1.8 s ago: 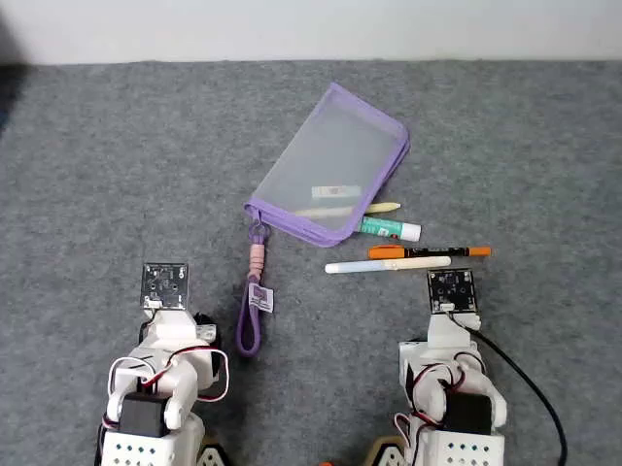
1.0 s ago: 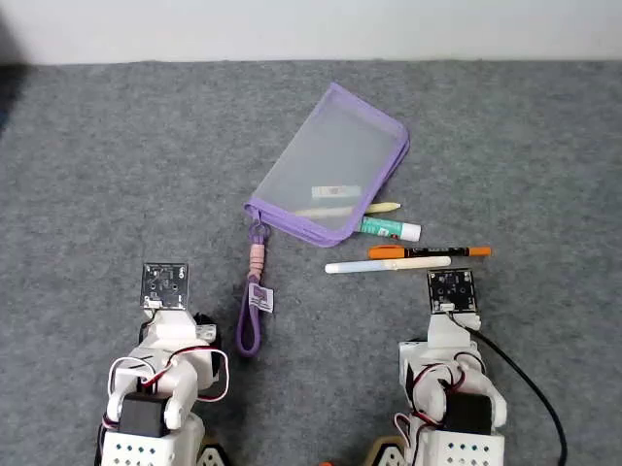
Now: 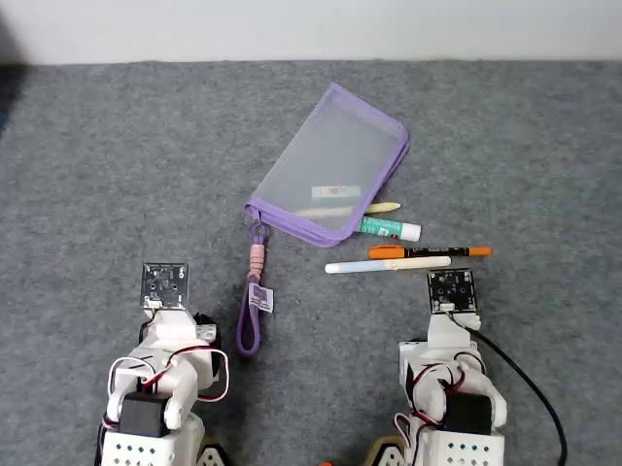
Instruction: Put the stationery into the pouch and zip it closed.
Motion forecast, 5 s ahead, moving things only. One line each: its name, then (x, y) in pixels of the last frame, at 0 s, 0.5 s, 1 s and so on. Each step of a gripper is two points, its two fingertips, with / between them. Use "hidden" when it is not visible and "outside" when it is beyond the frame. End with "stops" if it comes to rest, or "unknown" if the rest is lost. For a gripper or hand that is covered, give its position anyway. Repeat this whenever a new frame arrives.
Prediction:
purple mesh zipper pouch: (330, 165) (330, 165) (330, 165) (330, 165) (330, 165) (330, 165) (330, 165) (327, 167) (323, 170) (325, 183) (327, 196)
right gripper: (420, 340)/(428, 340) (420, 340)/(428, 340) (420, 340)/(428, 340) (391, 292)/(398, 289) (345, 277)/(360, 271) (282, 234)/(306, 223) (248, 236)/(277, 223) (254, 245)/(274, 237) (260, 254)/(270, 250) (269, 263)/(278, 259) (277, 272)/(286, 268)

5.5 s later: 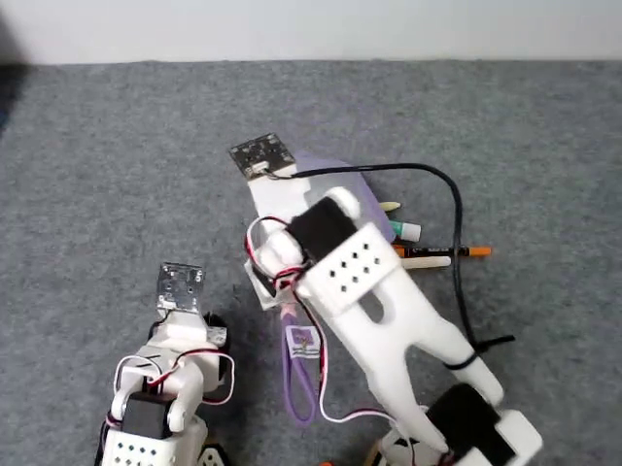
purple mesh zipper pouch: (328, 209) (327, 212) (324, 214) (321, 216) (318, 213) (336, 215) (335, 216) (329, 217) (322, 217) (311, 216) (299, 214)
left gripper: (199, 312)/(209, 313) (200, 273)/(243, 279) (211, 258)/(261, 270) (218, 258)/(264, 271) (216, 257)/(260, 264) (234, 261)/(276, 268) (239, 263)/(280, 272) (239, 265)/(279, 276) (237, 265)/(276, 277) (227, 258)/(268, 266) (217, 251)/(259, 255)
right gripper: (285, 282)/(294, 277) (289, 274)/(297, 269) (286, 276)/(295, 271) (282, 286)/(291, 281) (285, 292)/(293, 287) (300, 304)/(308, 299) (304, 301)/(313, 297) (306, 295)/(315, 290) (305, 289)/(314, 284) (297, 289)/(305, 284) (288, 289)/(296, 284)

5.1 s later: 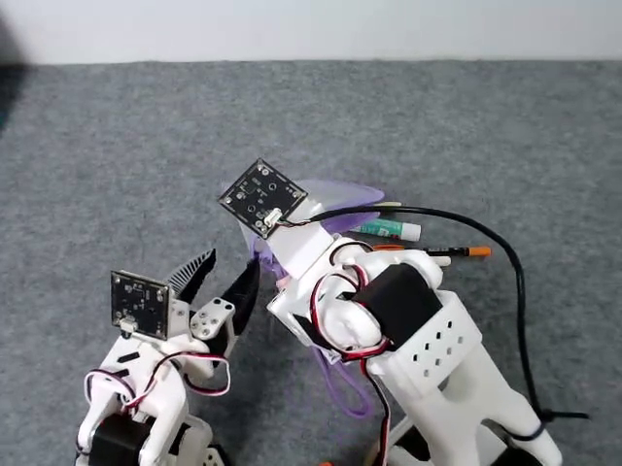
purple mesh zipper pouch: (296, 214) (289, 218) (284, 217) (281, 216) (275, 214) (285, 227) (278, 229) (267, 228) stops
left gripper: (215, 249)/(258, 253) (216, 247)/(260, 255) (216, 251)/(264, 260) (218, 254)/(263, 264) (220, 251)/(250, 261) (217, 253)/(229, 256) (203, 252)/(210, 255) (192, 251)/(199, 254) (197, 252)/(204, 254) (202, 252)/(209, 255) (204, 252)/(211, 255)
right gripper: (287, 289)/(294, 283) (279, 287)/(287, 281) (271, 276)/(280, 269) (269, 275)/(279, 268) (268, 291)/(278, 284) (282, 295)/(292, 288) (332, 274)/(345, 265) (373, 260)/(390, 251) (323, 266)/(346, 253) (275, 278)/(302, 260) (304, 262)/(314, 256)

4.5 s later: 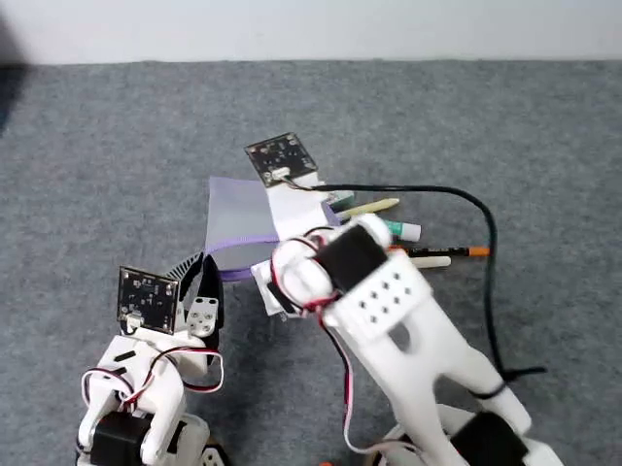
purple mesh zipper pouch: (269, 227) (270, 225) (272, 225) (269, 228) (268, 236) (248, 252) (231, 251) (207, 247) (197, 246) stops
left gripper: (202, 252)/(209, 255) (204, 252)/(211, 255) (203, 250)/(212, 252) (202, 251)/(239, 258) (200, 250)/(216, 262) (179, 259)/(189, 269) (162, 250)/(173, 256) (137, 251)/(148, 253) (125, 252)/(137, 254) stops
right gripper: (275, 278)/(302, 260) (304, 262)/(314, 256) (320, 255)/(329, 249) (306, 265)/(316, 259) (309, 272)/(320, 266) (335, 268)/(356, 255) (357, 253)/(386, 238) (367, 239)/(395, 220) (365, 233)/(389, 211) (365, 236)/(382, 215) (362, 232)/(375, 215)

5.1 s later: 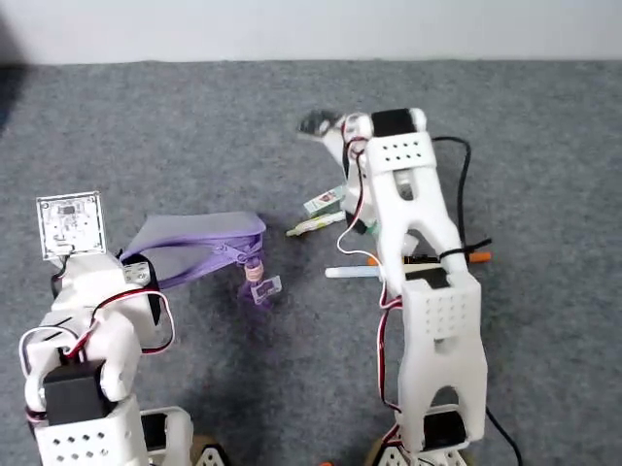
purple mesh zipper pouch: (195, 246) (195, 246) (191, 237) (185, 223) (185, 223) (186, 224) (191, 228) stops
green glue stick with white cap: (387, 234) (335, 203) (253, 191) (178, 173) (154, 166) (148, 168) (181, 202) (212, 229) (288, 255) hidden (386, 318)
left gripper: (123, 251)/(136, 254) (123, 251)/(136, 254) (122, 244)/(134, 246) (120, 233)/(131, 234) (120, 233)/(131, 234) (120, 233)/(132, 234) stops
right gripper: (362, 231)/(374, 215) (315, 201)/(331, 183) (230, 189)/(255, 170) (150, 171)/(184, 155) (126, 160)/(158, 145) (122, 163)/(153, 147) (155, 200)/(183, 183) (185, 230)/(214, 210) (268, 257)/(292, 241) (346, 293)/(367, 280) (365, 309)/(390, 293)

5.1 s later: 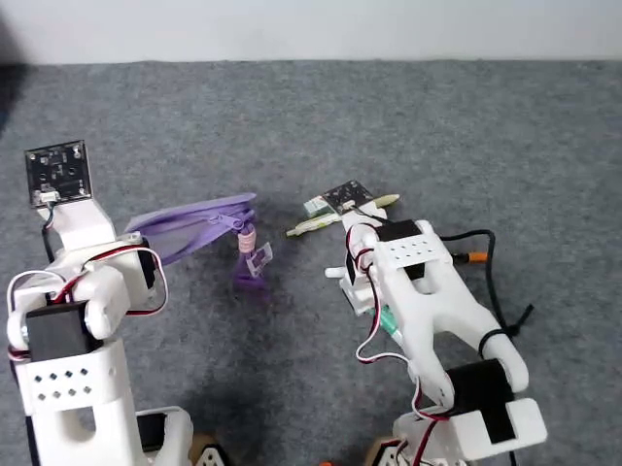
green glue stick with white cap: (386, 318) (387, 319) (399, 331) hidden (289, 259) (205, 258) (184, 246) (163, 234) hidden hidden hidden
right gripper: (366, 311)/(393, 294) (378, 323)/(399, 309) (387, 332)/(406, 319) (373, 315)/(398, 300) (266, 255)/(300, 235) (181, 261)/(208, 230) (159, 249)/(185, 220) (137, 238)/(162, 211) (142, 233)/(170, 200) (154, 230)/(186, 188) (221, 195)/(240, 176)

